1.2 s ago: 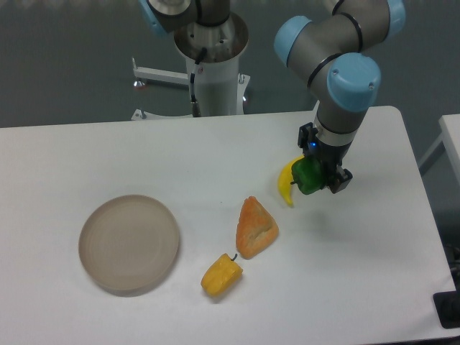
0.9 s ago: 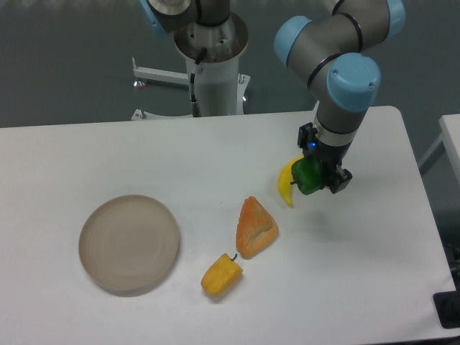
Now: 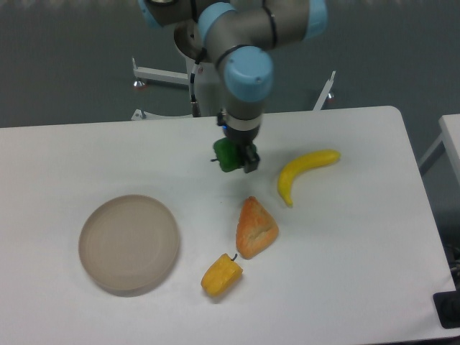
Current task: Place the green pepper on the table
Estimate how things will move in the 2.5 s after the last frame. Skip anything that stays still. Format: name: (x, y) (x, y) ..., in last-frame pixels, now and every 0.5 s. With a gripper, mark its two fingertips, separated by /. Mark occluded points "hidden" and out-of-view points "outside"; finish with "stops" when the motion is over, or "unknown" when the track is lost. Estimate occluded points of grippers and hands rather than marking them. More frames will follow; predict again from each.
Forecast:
green bell pepper: (232, 154) (194, 158) (191, 165) stops
gripper: (236, 158)/(233, 152) (202, 166)/(197, 156) (202, 179)/(189, 148) (260, 190)/(239, 161) (301, 202)/(276, 171) (325, 197)/(302, 164)

